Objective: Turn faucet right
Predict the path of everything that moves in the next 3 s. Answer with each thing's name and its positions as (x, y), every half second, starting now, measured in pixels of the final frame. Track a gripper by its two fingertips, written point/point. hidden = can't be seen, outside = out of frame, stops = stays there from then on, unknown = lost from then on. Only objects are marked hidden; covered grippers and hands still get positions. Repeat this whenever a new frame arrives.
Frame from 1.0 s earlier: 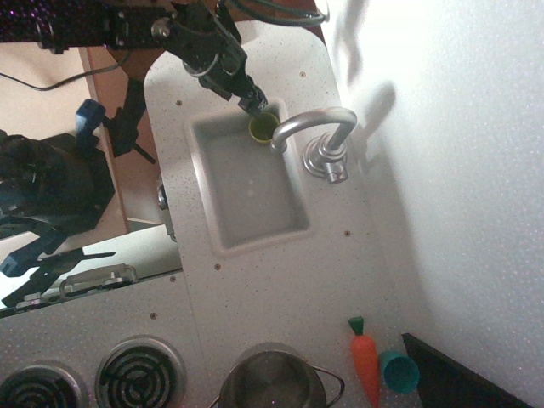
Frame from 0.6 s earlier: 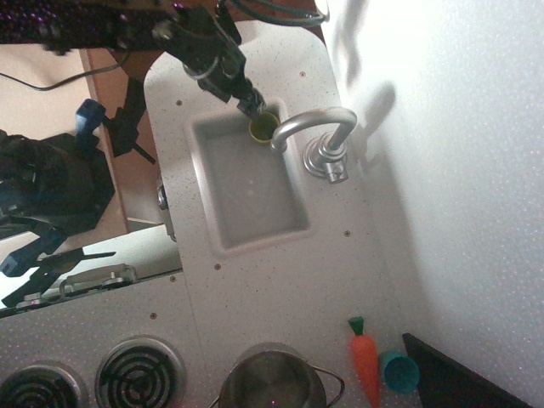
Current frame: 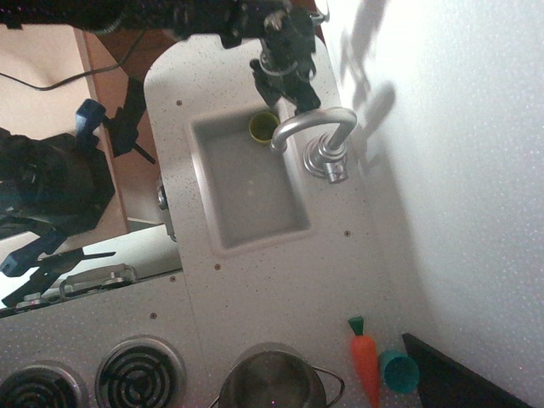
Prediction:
silver curved faucet: (318, 139) (324, 147) (330, 155) (331, 155) (337, 158) stops
black robot gripper: (272, 106)/(302, 118) (269, 147)/(295, 167) (266, 188)/(287, 217) (264, 224)/(284, 240) (269, 190)/(312, 198) (258, 206)/(297, 217) (271, 213)/(305, 226)

